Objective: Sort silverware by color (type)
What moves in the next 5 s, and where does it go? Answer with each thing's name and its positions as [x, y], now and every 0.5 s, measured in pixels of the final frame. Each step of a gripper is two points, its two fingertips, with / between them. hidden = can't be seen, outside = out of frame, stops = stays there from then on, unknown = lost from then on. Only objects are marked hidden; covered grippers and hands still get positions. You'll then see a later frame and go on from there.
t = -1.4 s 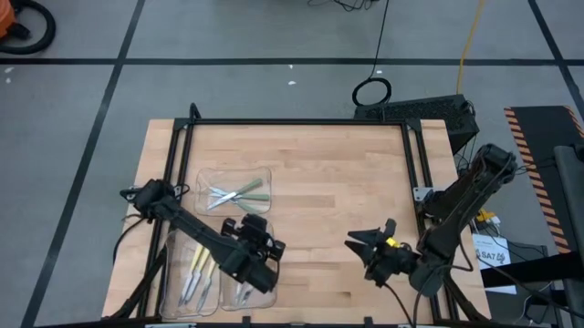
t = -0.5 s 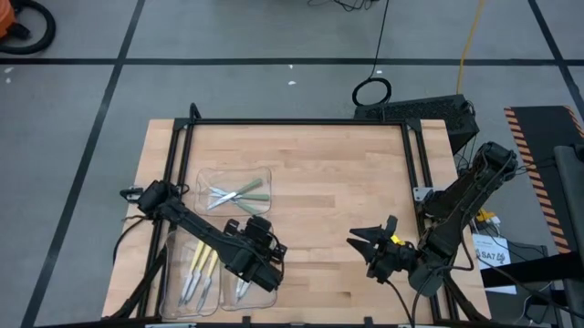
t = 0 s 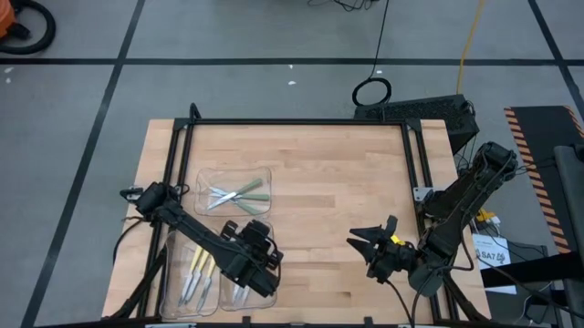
robot's left gripper: [257, 231]/[263, 235] [257, 230]/[263, 237] [291, 223]/[291, 226] [291, 207]/[291, 207] [281, 193]/[281, 193] [282, 190]/[282, 190] [279, 186]/[279, 186] [258, 182]/[258, 182] [245, 193]/[245, 193] [243, 195]/[243, 195] [236, 196]/[236, 196]
robot's right gripper: [348, 239]/[351, 230] [348, 248]/[350, 239] [364, 238]/[363, 235] [375, 217]/[375, 217] [377, 201]/[377, 200] [368, 209]/[368, 209] [363, 206]/[363, 206] [361, 203]/[361, 203] [361, 202]/[361, 202] stops

